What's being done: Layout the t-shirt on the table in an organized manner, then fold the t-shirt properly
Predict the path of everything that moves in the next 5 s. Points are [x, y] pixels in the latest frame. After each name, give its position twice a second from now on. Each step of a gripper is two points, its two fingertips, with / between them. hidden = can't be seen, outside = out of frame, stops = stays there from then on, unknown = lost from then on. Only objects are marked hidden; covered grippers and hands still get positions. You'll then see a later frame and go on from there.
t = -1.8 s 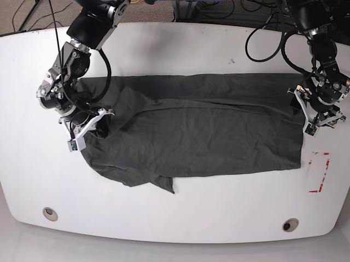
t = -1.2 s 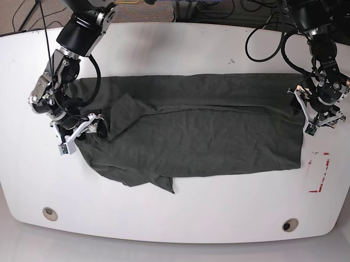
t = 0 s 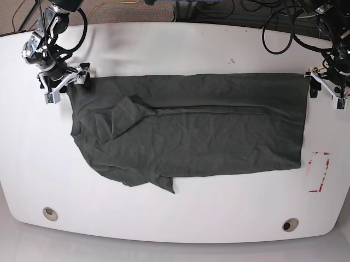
dark grey t-shirt: [186, 127] [186, 127] [186, 127] [186, 127] [187, 121] [186, 103] [185, 90] stops
robot's left gripper: [332, 103]/[314, 100] [325, 101]/[307, 99] [313, 94]/[295, 92] [307, 93]/[293, 91] [296, 82]/[295, 82] [302, 61]/[301, 61] [308, 58]/[307, 58] [311, 58]/[305, 56] [321, 68]/[303, 61] [336, 106]/[317, 100] [340, 141]/[321, 138]
robot's right gripper: [88, 92]/[67, 92] [83, 93]/[74, 93] [81, 93]/[77, 93] [81, 92]/[77, 92] [80, 88]/[78, 88] [76, 65]/[75, 65] [72, 52]/[70, 52] [74, 51]/[67, 52] [72, 59]/[54, 61] [67, 92]/[48, 95] [78, 129]/[60, 131]

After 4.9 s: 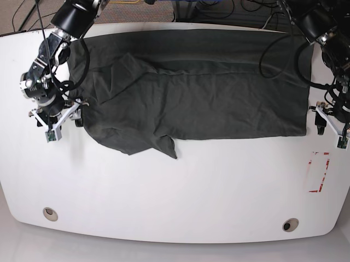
robot's left gripper: [340, 137]/[321, 133] [333, 146]/[315, 144] [325, 141]/[308, 140] [323, 136]/[306, 135] [317, 132]/[301, 131] [312, 137]/[296, 135] [310, 136]/[294, 135] [309, 134]/[293, 133] [298, 136]/[293, 135] [289, 138]/[288, 137] [295, 143]/[294, 142]
robot's right gripper: [77, 124]/[59, 126] [87, 141]/[71, 140] [102, 144]/[87, 142] [108, 146]/[93, 144] [116, 145]/[103, 144] [110, 141]/[108, 141] [109, 139]/[108, 139] [109, 139]/[108, 139] [109, 139]/[108, 139] [108, 139]/[107, 139] [96, 143]/[95, 143]

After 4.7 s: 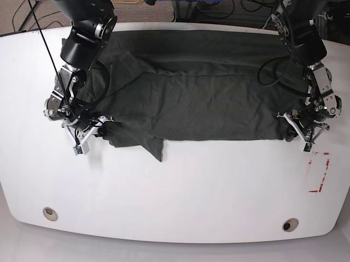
dark grey t-shirt: [185, 88] [186, 89] [188, 92] [189, 90] [188, 80] [187, 72] stops
robot's left gripper: [290, 138]/[290, 138] [296, 141]/[295, 141] [309, 139]/[308, 138] [312, 132]/[311, 132] [312, 114]/[311, 114] [310, 91]/[309, 91] [321, 95]/[303, 89] [323, 104]/[305, 98] stops
robot's right gripper: [103, 136]/[102, 136] [94, 145]/[93, 145] [85, 150]/[84, 150] [79, 136]/[78, 137] [79, 112]/[78, 112] [87, 93]/[86, 94] [100, 94]/[75, 100] [114, 114]/[89, 118] [123, 113]/[101, 116] [131, 109]/[112, 113] [123, 115]/[122, 115]

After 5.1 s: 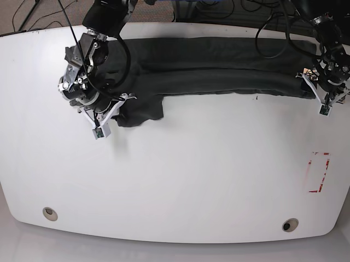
dark grey t-shirt: [187, 70] [189, 68] [190, 68] [191, 68] [191, 68] [191, 68] [191, 68] [186, 87] [180, 94] stops
robot's left gripper: [323, 105]/[306, 99] [323, 105]/[306, 99] [323, 103]/[306, 97] [323, 103]/[305, 97] [322, 95]/[304, 89] [322, 86]/[304, 80] [317, 84]/[300, 78] [307, 106]/[290, 100] [311, 110]/[295, 105] [330, 112]/[313, 108] [333, 114]/[314, 112]
robot's right gripper: [124, 120]/[123, 120] [126, 105]/[125, 106] [126, 80]/[125, 80] [129, 64]/[123, 69] [132, 54]/[119, 67] [123, 63]/[107, 72] [118, 70]/[108, 75] [111, 90]/[102, 93] [97, 95]/[89, 98] [94, 95]/[85, 98] [94, 95]/[85, 97]

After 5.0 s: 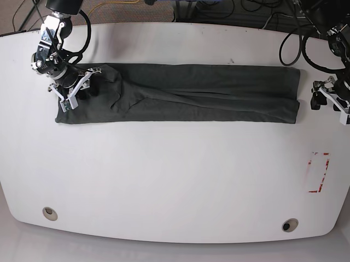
dark grey t-shirt: [178, 93] [178, 93] [178, 93] [178, 93] [178, 93] [172, 94] [161, 95] [151, 96] [146, 96] stops
robot's left gripper: [333, 114]/[314, 112] [316, 103]/[299, 102] [309, 99]/[292, 99] [292, 104]/[276, 103] [276, 103]/[273, 103] [279, 112]/[277, 111] [247, 109]/[244, 107] [207, 113]/[204, 111] [187, 111]/[184, 109] [176, 109]/[174, 107] [166, 111]/[155, 102]

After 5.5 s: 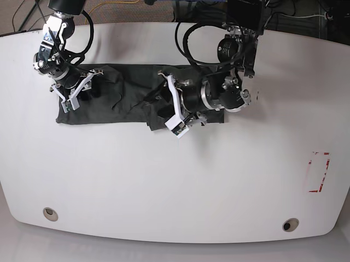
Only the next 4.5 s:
dark grey t-shirt: [142, 94] [142, 94] [144, 94] [148, 93] [153, 94] [157, 95] [157, 95] [157, 95] [159, 98] [161, 101]
robot's left gripper: [158, 116]/[148, 105] [210, 122]/[202, 116] [211, 105]/[207, 102] [219, 103]/[215, 100] [227, 105]/[223, 102] [233, 107]/[230, 104] [233, 106]/[230, 104] [233, 107]/[230, 104] [233, 106]/[229, 104] [230, 108]/[226, 105]
robot's right gripper: [97, 95]/[88, 98] [97, 96]/[88, 98] [98, 98]/[89, 101] [81, 113]/[54, 117] [65, 109]/[40, 105] [77, 99]/[57, 93] [97, 105]/[76, 100] [101, 104]/[84, 100] [89, 104]/[87, 104] [105, 114]/[103, 115]

